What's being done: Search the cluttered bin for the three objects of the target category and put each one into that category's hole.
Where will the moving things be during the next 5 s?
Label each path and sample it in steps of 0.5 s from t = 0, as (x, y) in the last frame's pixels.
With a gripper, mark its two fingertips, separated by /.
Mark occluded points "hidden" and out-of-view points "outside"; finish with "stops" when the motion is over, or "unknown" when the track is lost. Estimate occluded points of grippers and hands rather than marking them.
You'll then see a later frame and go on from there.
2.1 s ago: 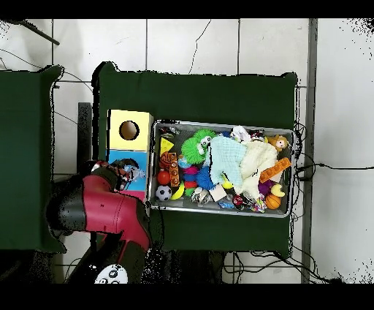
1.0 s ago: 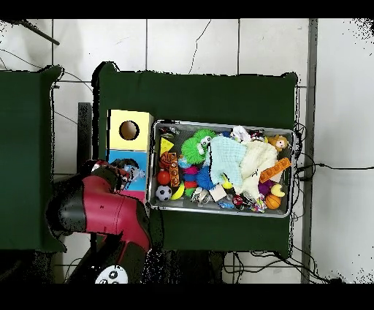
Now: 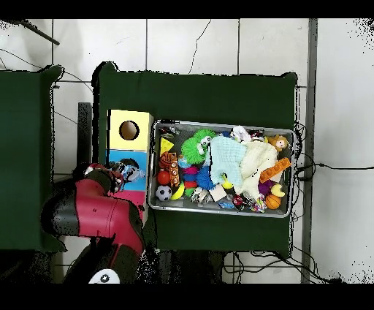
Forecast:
gripper: (119, 163)/(119, 163) (119, 164)/(119, 164) (118, 163)/(118, 163) (121, 168)/(121, 168) (128, 166)/(128, 166) (129, 166)/(129, 166) (128, 167)/(128, 167) (121, 169)/(121, 169) stops

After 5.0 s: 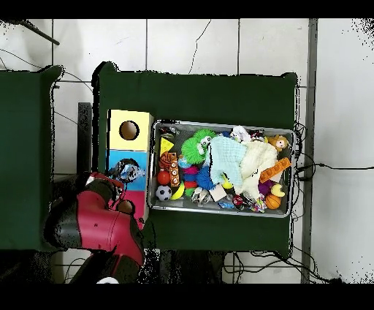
gripper: (120, 170)/(120, 170) (122, 167)/(122, 167) (125, 169)/(125, 169) (125, 171)/(125, 171) (118, 184)/(118, 184) (114, 188)/(114, 188) (151, 163)/(151, 163) (187, 162)/(187, 162) (181, 178)/(181, 178) (181, 184)/(181, 184) (194, 186)/(194, 186)

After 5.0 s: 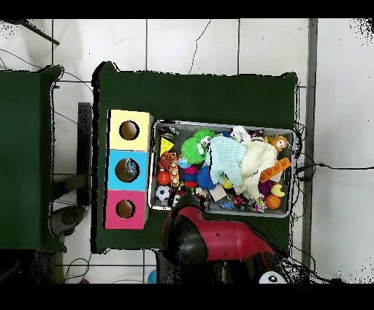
gripper: (188, 187)/(188, 187) (203, 184)/(203, 184) (206, 180)/(206, 180) (214, 180)/(214, 180) (224, 184)/(224, 184) (215, 183)/(226, 186) (209, 182)/(221, 184) (207, 181)/(219, 182) (211, 177)/(222, 178) (221, 174)/(232, 176) (223, 175)/(234, 177)

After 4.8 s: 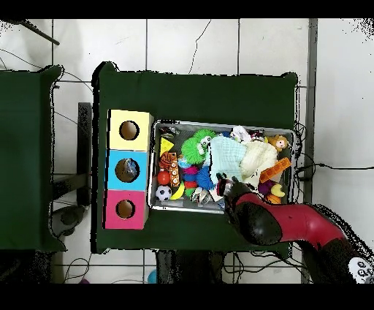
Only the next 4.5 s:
gripper: (223, 175)/(234, 177) (209, 182)/(221, 182) (204, 185)/(215, 184) (218, 191)/(230, 191) (229, 196)/(240, 197) (218, 197)/(230, 197) (211, 198)/(221, 197) (211, 200)/(222, 199) (216, 201)/(227, 200) (218, 201)/(229, 200)

